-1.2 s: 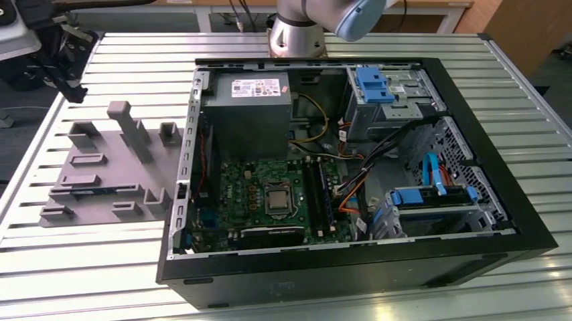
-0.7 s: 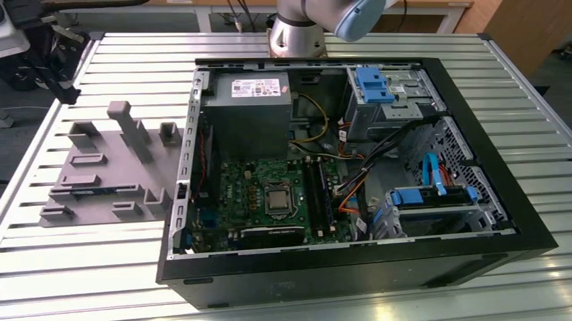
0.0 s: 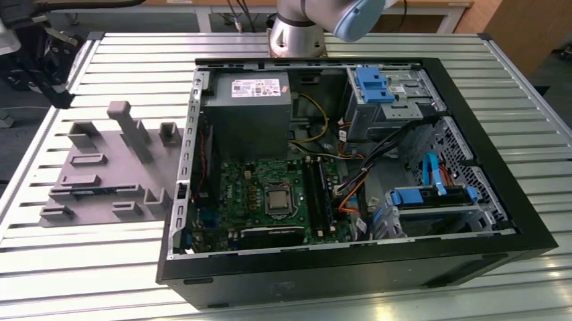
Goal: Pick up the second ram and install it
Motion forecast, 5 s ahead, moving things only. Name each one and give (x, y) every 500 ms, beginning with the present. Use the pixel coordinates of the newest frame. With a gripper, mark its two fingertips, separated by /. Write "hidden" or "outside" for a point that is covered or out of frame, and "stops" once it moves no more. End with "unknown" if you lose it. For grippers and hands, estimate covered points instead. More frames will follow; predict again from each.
gripper: (61, 116)/(61, 116) (47, 118)/(47, 118) (36, 122)/(36, 122) (29, 124)/(29, 124) stops

